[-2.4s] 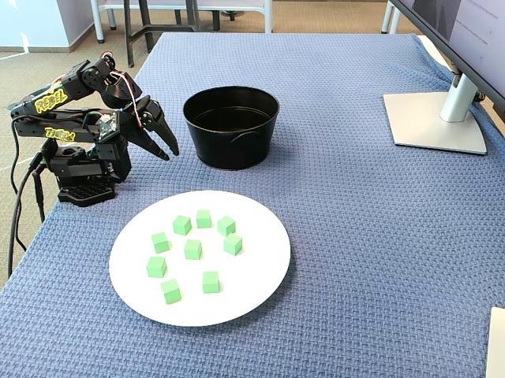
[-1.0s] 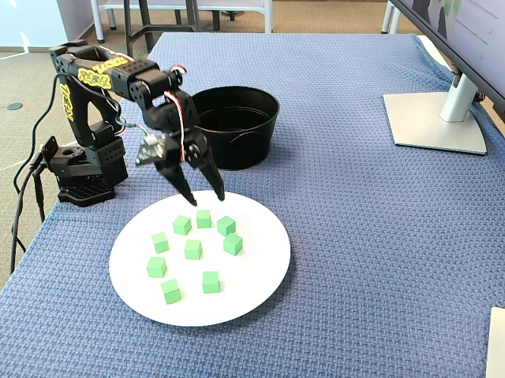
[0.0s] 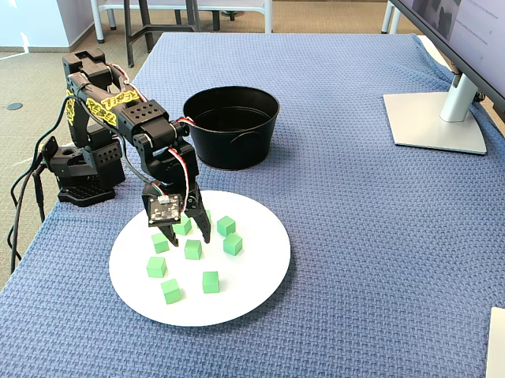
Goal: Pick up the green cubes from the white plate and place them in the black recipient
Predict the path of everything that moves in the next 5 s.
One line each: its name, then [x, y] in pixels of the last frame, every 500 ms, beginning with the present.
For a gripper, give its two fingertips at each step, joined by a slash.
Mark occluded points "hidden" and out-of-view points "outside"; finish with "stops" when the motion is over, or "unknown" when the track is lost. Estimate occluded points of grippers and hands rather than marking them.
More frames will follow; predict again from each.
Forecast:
green cube: [193, 250] [193, 250] [189, 244] [203, 157] [217, 91] [226, 107] hidden hidden hidden hidden hidden
gripper: [181, 249]/[197, 246] [184, 258]/[193, 257] [184, 256]/[187, 256] [206, 176]/[209, 175] [215, 94]/[217, 92] [225, 116]/[229, 114] [227, 110]/[240, 102] [221, 166]/[230, 166] [210, 231]/[218, 235] [213, 249]/[223, 254] [225, 245]/[237, 249]

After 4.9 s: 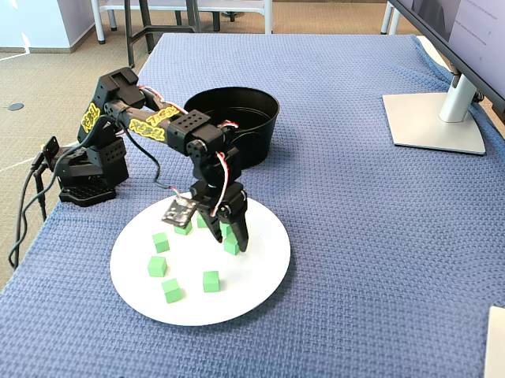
green cube: [233, 244] [232, 244] [228, 244] [227, 194] [224, 123] [230, 120] hidden hidden hidden hidden hidden
gripper: [222, 247]/[234, 251] [229, 242]/[237, 244] [228, 245]/[231, 245] [227, 204]/[229, 205] [224, 117]/[227, 116] [226, 115]/[229, 113] [227, 112]/[236, 107] [232, 144]/[232, 144] [219, 216]/[221, 216] [227, 212]/[231, 214] [226, 217]/[231, 219]

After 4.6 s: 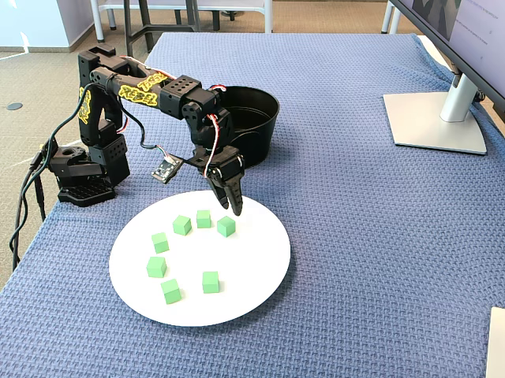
green cube: [226, 226] [226, 226] [225, 226] [226, 219] [230, 158] [234, 117] hidden hidden hidden hidden hidden
gripper: [229, 211]/[232, 212] [226, 218]/[230, 220] [223, 225]/[228, 228] [223, 225]/[225, 226] [228, 158]/[230, 158] [232, 109]/[234, 108] [232, 123]/[240, 119] [235, 104]/[243, 99] [216, 187]/[238, 183] [205, 205]/[233, 202] [196, 201]/[223, 199]

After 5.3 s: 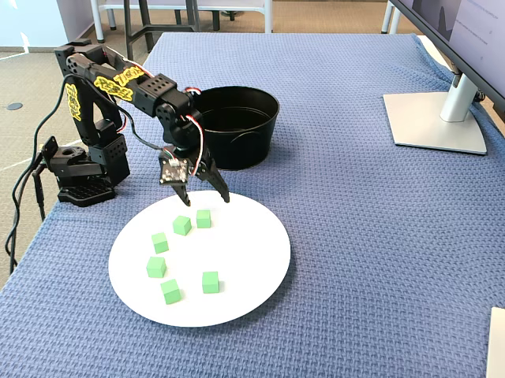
green cube: [204, 219] [204, 219] [205, 219] [207, 203] [209, 181] [221, 141] [230, 112] [234, 126] [236, 134] stops
gripper: [192, 209]/[219, 207] [198, 221]/[225, 220] [200, 225]/[223, 223] [203, 225]/[205, 225] [204, 187]/[207, 186] [224, 111]/[227, 109] [228, 116]/[231, 115] [224, 114]/[254, 98] [229, 108]/[263, 90] [212, 188]/[248, 184] [188, 208]/[221, 212]

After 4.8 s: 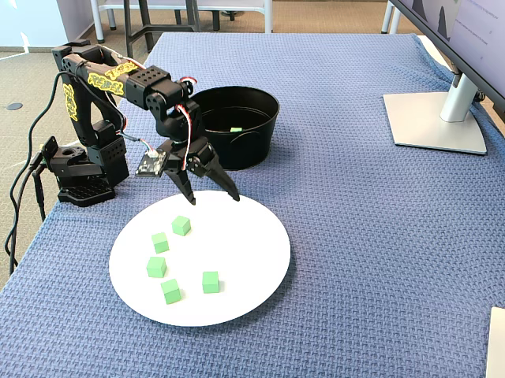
green cube: [181, 226] [181, 226] [181, 226] [181, 226] [181, 226] [198, 185] [220, 133] [229, 116] [235, 108] hidden hidden
gripper: [197, 206]/[231, 207] [181, 209]/[212, 214] [173, 218]/[204, 224] [174, 230]/[203, 235] [176, 232]/[179, 232] [176, 219]/[178, 219] [210, 148]/[213, 147] [234, 106]/[236, 105] [233, 111]/[237, 110] [235, 105]/[269, 90] [226, 156]/[264, 147]

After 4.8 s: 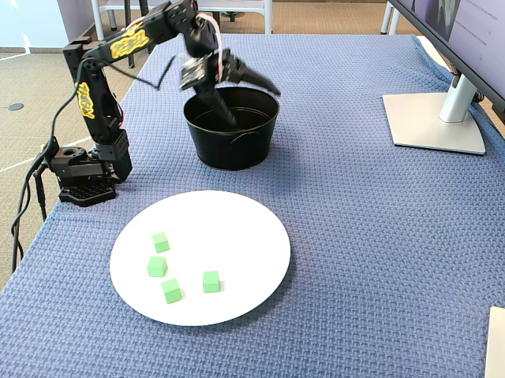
green cube: [160, 243] [160, 243] [160, 243] [160, 243] [159, 243] [157, 243] [155, 243] [187, 186] [216, 126] [231, 102] [238, 120]
gripper: [237, 121]/[275, 106] [202, 202]/[240, 201] [179, 189]/[217, 187] [161, 214]/[200, 207] [149, 242]/[188, 231] [149, 254]/[186, 243] [151, 252]/[156, 250] [170, 226]/[173, 226] [216, 131]/[218, 130] [229, 107]/[232, 106] [225, 113]/[250, 104]

